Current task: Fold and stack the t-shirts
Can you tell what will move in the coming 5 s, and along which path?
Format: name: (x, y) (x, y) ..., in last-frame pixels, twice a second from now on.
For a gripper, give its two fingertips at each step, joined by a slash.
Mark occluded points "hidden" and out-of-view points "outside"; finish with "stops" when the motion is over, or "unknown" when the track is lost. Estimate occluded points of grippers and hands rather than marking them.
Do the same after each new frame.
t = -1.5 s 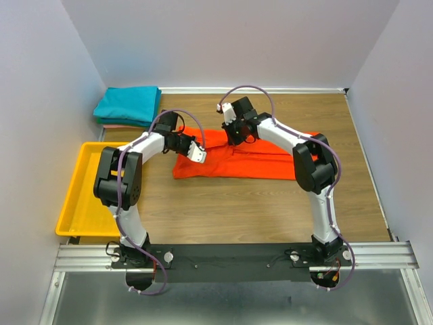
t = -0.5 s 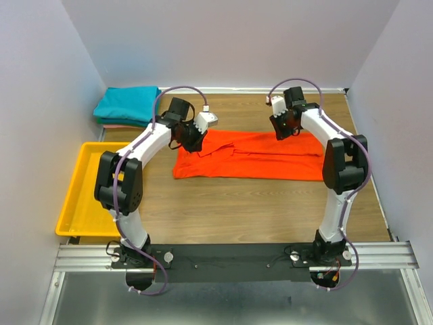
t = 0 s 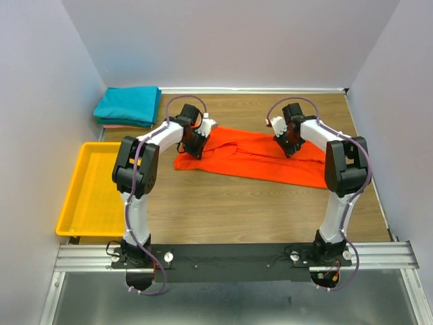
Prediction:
orange t-shirt: (253, 157) (248, 161) (243, 166) (238, 169) (231, 167) (231, 167) (229, 153) (231, 145) stops
robot's left gripper: (200, 158)/(200, 158) (200, 117)/(200, 117) (206, 129)/(206, 129) (214, 124)/(214, 124) (213, 109)/(215, 110) (212, 150)/(213, 150) (209, 137)/(210, 137) (208, 127)/(210, 128) (186, 63)/(202, 84) (204, 163)/(201, 184) (208, 192)/(205, 202)
robot's right gripper: (288, 157)/(288, 157) (266, 188)/(267, 187) (268, 185)/(268, 185) (249, 199)/(251, 197) (253, 130)/(257, 129) (252, 138)/(254, 138) (251, 129)/(252, 129) (248, 121)/(255, 119) (255, 87)/(271, 72) (251, 191)/(251, 172) (255, 206)/(254, 195)

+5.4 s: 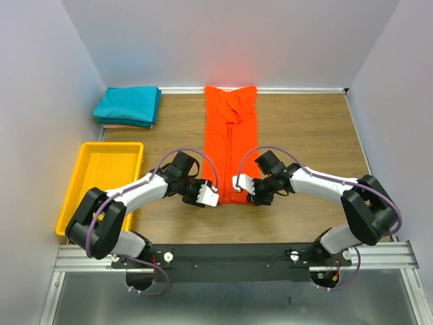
orange t-shirt: (231, 145) (231, 145) (231, 145) (231, 144) (231, 139) (231, 160) (232, 166) (231, 162) (231, 157) stops
robot's left gripper: (208, 192)/(204, 202) (208, 197)/(205, 206) (208, 199)/(207, 202) (208, 192)/(208, 192) (205, 185)/(205, 185) (211, 211)/(211, 211) (209, 210)/(209, 210) (206, 179)/(206, 179) (205, 163)/(205, 163) (207, 154)/(205, 158) (202, 142)/(201, 150)
robot's right gripper: (255, 204)/(254, 196) (253, 204)/(251, 193) (252, 204)/(251, 198) (252, 196)/(252, 196) (251, 186)/(251, 186) (249, 210)/(249, 210) (253, 205)/(253, 205) (252, 180)/(252, 180) (250, 163)/(250, 163) (249, 161)/(249, 155) (254, 145)/(257, 139)

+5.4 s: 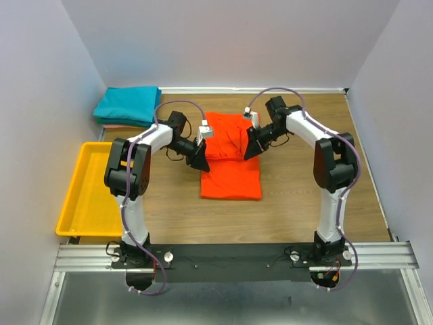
robot's left gripper: (209, 169)/(210, 170) (207, 154)/(208, 155) (216, 160)/(217, 165) (224, 199)/(224, 201) (220, 195)/(218, 197) (213, 184)/(216, 191) (210, 190)/(214, 193) (200, 156)/(207, 171) (198, 171)/(197, 189) (202, 187)/(200, 196) (205, 192)/(204, 194)
robot's right gripper: (244, 159)/(245, 158) (243, 162)/(245, 161) (237, 162)/(243, 158) (235, 192)/(241, 196) (238, 188)/(244, 192) (243, 187)/(250, 186) (245, 198)/(252, 199) (249, 180)/(256, 171) (251, 201)/(252, 189) (250, 199)/(250, 190) (250, 193)/(250, 193)

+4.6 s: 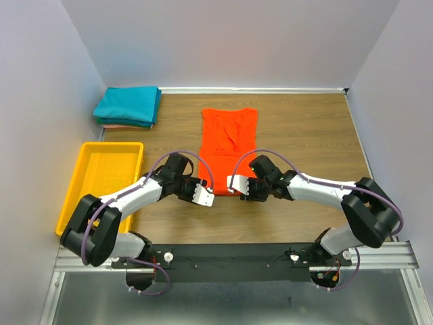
orange t-shirt: (229, 152) (229, 152) (229, 148) (229, 157) (229, 174) (228, 189) (226, 198) stops
robot's left gripper: (203, 188)/(200, 197) (204, 192)/(204, 192) (208, 174)/(208, 174) (210, 186)/(210, 186) (210, 174)/(210, 174) (207, 162)/(207, 162) (205, 176)/(205, 176) (212, 164)/(211, 171) (227, 180)/(226, 187) (227, 184)/(226, 188) (228, 186)/(228, 186)
robot's right gripper: (250, 197)/(250, 190) (250, 193)/(250, 193) (249, 184)/(249, 184) (256, 188)/(256, 188) (257, 183)/(257, 183) (254, 171)/(254, 171) (253, 180)/(253, 180) (246, 168)/(248, 165) (235, 163)/(236, 163) (234, 165)/(234, 165) (228, 170)/(228, 170)

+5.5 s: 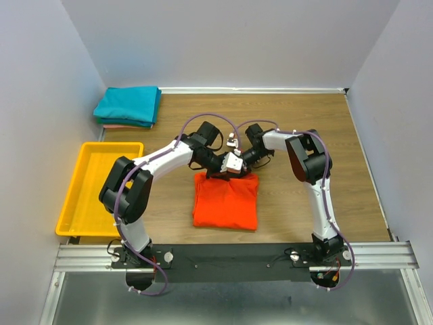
orange t-shirt: (225, 200) (225, 195) (225, 192) (225, 192) (225, 192) (225, 192) (224, 190) (224, 188) (223, 182) (225, 171) (225, 169)
robot's left gripper: (229, 180)/(229, 180) (230, 171)/(230, 171) (230, 166)/(230, 166) (226, 159)/(225, 165) (212, 149)/(213, 156) (203, 154)/(205, 158) (203, 160)/(206, 163) (202, 164)/(202, 164) (198, 156)/(198, 156) (197, 148)/(198, 148) (202, 130)/(210, 138)
robot's right gripper: (227, 182)/(227, 182) (228, 184)/(228, 184) (228, 184)/(228, 184) (229, 181)/(229, 181) (230, 160)/(233, 158) (247, 164)/(254, 161) (249, 173)/(253, 172) (254, 172)/(254, 172) (256, 166)/(256, 166) (253, 154)/(256, 153) (243, 137)/(252, 135)

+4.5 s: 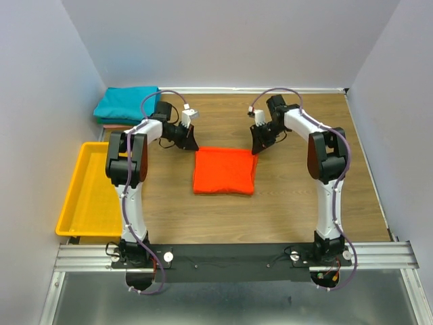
orange t-shirt: (225, 171) (225, 169) (224, 163) (224, 162) (224, 163) (224, 163) (226, 164) (227, 164) (224, 163) stops
robot's left gripper: (197, 148)/(198, 148) (202, 130)/(210, 138) (207, 155)/(214, 154) (212, 158)/(219, 161) (206, 173)/(212, 173) (215, 185)/(219, 187) (208, 186)/(211, 185) (207, 186)/(211, 185) (204, 173)/(209, 176) (228, 167)/(234, 171) (221, 166)/(228, 168)
robot's right gripper: (253, 154)/(256, 152) (243, 137)/(252, 135) (235, 156)/(244, 160) (229, 154)/(236, 158) (235, 170)/(242, 176) (219, 173)/(226, 178) (225, 178)/(231, 185) (234, 184)/(243, 188) (238, 172)/(246, 176) (233, 158)/(240, 162) (235, 157)/(242, 160)

